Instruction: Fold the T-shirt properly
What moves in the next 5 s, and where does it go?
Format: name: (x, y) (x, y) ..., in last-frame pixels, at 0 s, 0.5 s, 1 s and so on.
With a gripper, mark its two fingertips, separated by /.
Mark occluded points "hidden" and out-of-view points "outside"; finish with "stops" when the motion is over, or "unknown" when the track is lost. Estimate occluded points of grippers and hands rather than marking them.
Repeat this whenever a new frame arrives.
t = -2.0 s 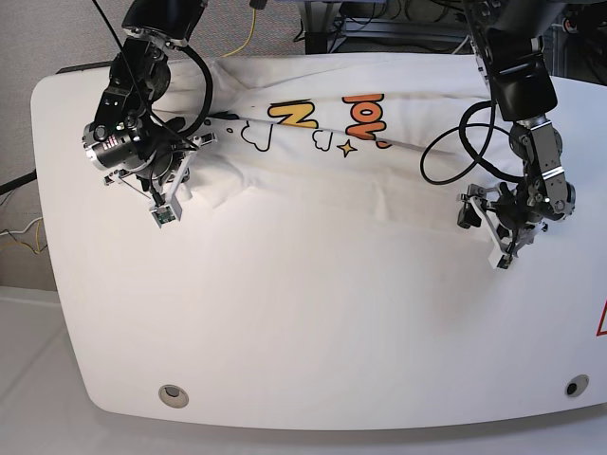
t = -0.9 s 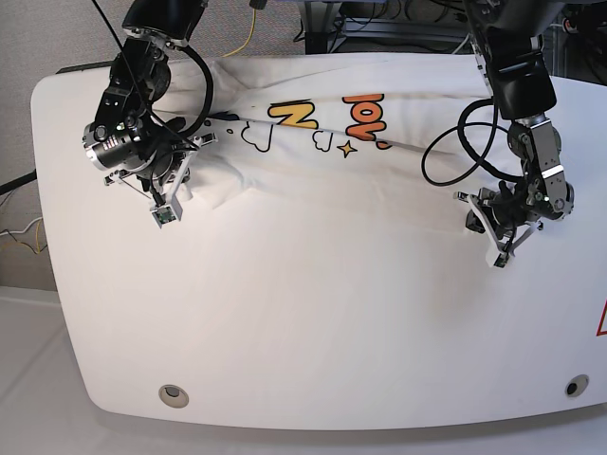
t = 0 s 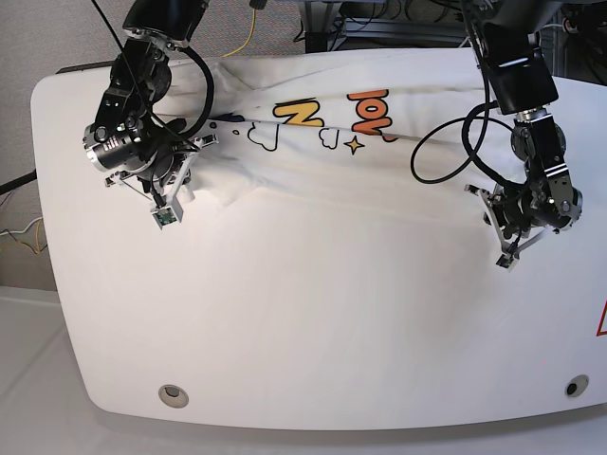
white printed T-shirt: (350, 134) (351, 135) (351, 140) (351, 145) (351, 148) (351, 148) (351, 143) (351, 142) (351, 142) (348, 144) (344, 145)
robot's left gripper: (490, 223)/(487, 222) (491, 225)/(488, 223) (496, 250)/(492, 249) (497, 263)/(494, 261) (501, 279)/(498, 278) (501, 264)/(498, 263) (504, 247)/(501, 246) (503, 247)/(484, 236) (527, 241)/(489, 219) (509, 230)/(472, 209) (492, 236)/(455, 217)
robot's right gripper: (184, 177)/(182, 177) (188, 186)/(187, 187) (186, 200)/(185, 200) (182, 221)/(180, 221) (182, 234)/(180, 235) (182, 220)/(180, 220) (184, 193)/(182, 194) stops

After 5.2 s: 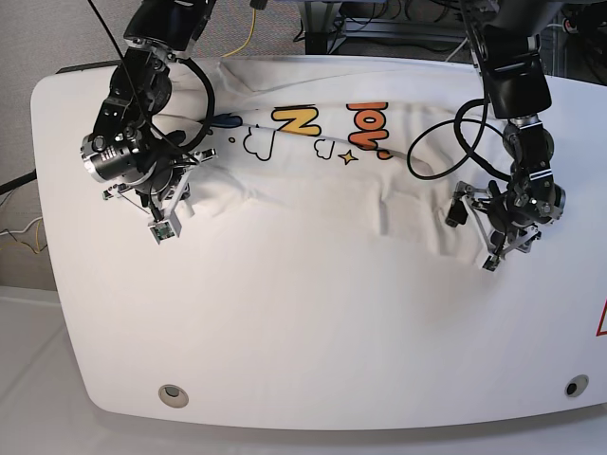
robot's left gripper: (484, 236)/(447, 218) (455, 230)/(441, 223) (452, 227)/(447, 225) (456, 226)/(451, 223) (477, 227)/(472, 224) (483, 242)/(478, 239) (477, 238)/(472, 234) (468, 241)/(463, 238) (464, 231)/(459, 226) (510, 248)/(503, 242) (529, 238)/(498, 224)
robot's right gripper: (184, 192)/(183, 193) (184, 193)/(183, 193) (184, 193)/(183, 193) (184, 198)/(182, 198) (191, 202)/(189, 202) (193, 205)/(191, 205) (211, 197)/(209, 197) (208, 186)/(206, 186) (202, 178)/(200, 179) (197, 175)/(195, 175) (196, 174)/(194, 175)

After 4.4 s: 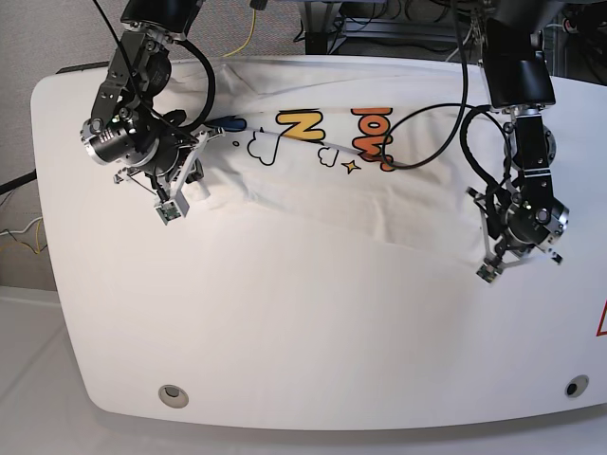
robot's left gripper: (498, 240)/(493, 236) (526, 248)/(496, 232) (524, 224)/(494, 213) (518, 225)/(490, 219) (498, 231)/(470, 226) (476, 236)/(448, 229) (456, 228)/(455, 228) (459, 227)/(456, 226) (470, 222)/(467, 221) stops
robot's right gripper: (197, 174)/(195, 174) (197, 175)/(195, 175) (197, 167)/(195, 168) (197, 168)/(195, 169) (208, 168)/(207, 169) (208, 168)/(207, 168) (207, 168)/(206, 168) (208, 169)/(206, 170) (207, 169)/(206, 170) (207, 170)/(206, 171) (207, 178)/(205, 178)

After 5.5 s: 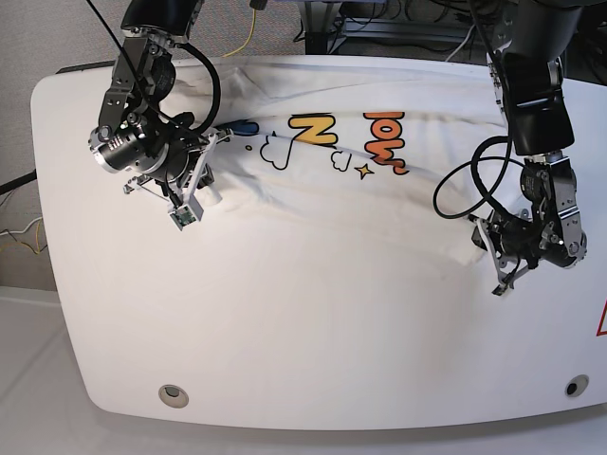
white printed T-shirt: (357, 151) (355, 149) (356, 149) (357, 142) (359, 136) (360, 129) (356, 123) (352, 117) (349, 112) (346, 108) (344, 106)
robot's left gripper: (476, 242)/(473, 241) (469, 227)/(466, 225) (476, 226)/(473, 223) (484, 214)/(481, 211) (497, 205)/(494, 202) (500, 205)/(497, 202) (505, 197)/(502, 194) (508, 188)/(505, 185) (504, 159)/(501, 156) (501, 137)/(498, 134) (506, 144)/(495, 133)
robot's right gripper: (207, 179)/(206, 180) (208, 179)/(206, 180) (207, 183)/(206, 184) (207, 173)/(206, 174) (215, 159)/(214, 160) (205, 150)/(204, 151) (186, 134)/(185, 134) (183, 123)/(182, 123) (183, 116)/(182, 117) stops

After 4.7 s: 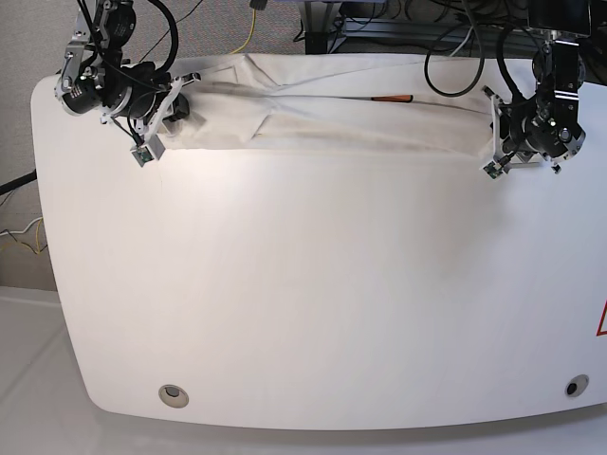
white printed T-shirt: (345, 106) (344, 106) (343, 106) (341, 107) (341, 110) (341, 110) (341, 110) (340, 109) (338, 109) (342, 116) (347, 127)
robot's left gripper: (499, 137)/(496, 134) (510, 150)/(494, 133) (520, 167)/(489, 134) (523, 175)/(488, 138) (536, 200)/(499, 164) (537, 206)/(498, 170) (525, 198)/(486, 162) (527, 165)/(489, 128) (512, 140)/(475, 104) (484, 128)/(475, 120) (484, 143)/(479, 139)
robot's right gripper: (184, 113)/(183, 113) (185, 114)/(183, 114) (191, 112)/(177, 116) (202, 108)/(167, 120) (201, 115)/(166, 127) (205, 128)/(170, 139) (193, 128)/(158, 138) (195, 106)/(161, 117) (196, 98)/(162, 108) (196, 108)/(194, 109) (202, 115)/(200, 116)

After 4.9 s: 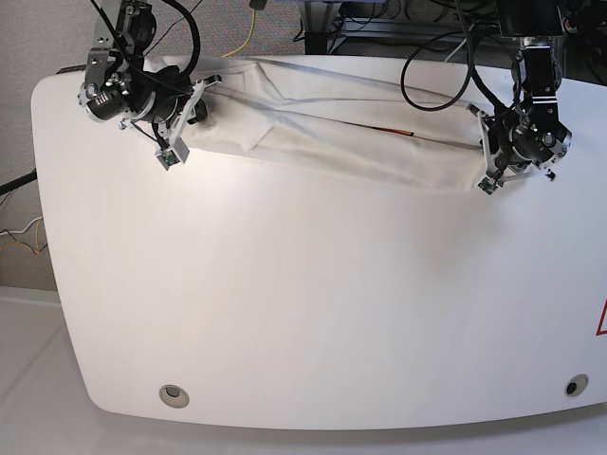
white printed T-shirt: (347, 123) (344, 142) (342, 159) (342, 170) (344, 176) (337, 184) (331, 192) (332, 199) (333, 203) stops
robot's left gripper: (485, 141)/(480, 137) (479, 168)/(474, 165) (470, 183)/(465, 180) (470, 184)/(465, 180) (470, 185)/(465, 181) (471, 186)/(466, 182) (472, 190)/(467, 186) (472, 201)/(467, 197) (475, 213)/(470, 209) (483, 216)/(478, 212) (507, 231)/(476, 209)
robot's right gripper: (202, 115)/(200, 116) (198, 137)/(196, 138) (200, 158)/(198, 158) (230, 171)/(228, 172) (242, 183)/(240, 183) (214, 196)/(212, 197) (209, 203)/(208, 204) (208, 214)/(207, 214) (202, 226)/(200, 226) (200, 226)/(199, 226) (210, 225)/(186, 233)

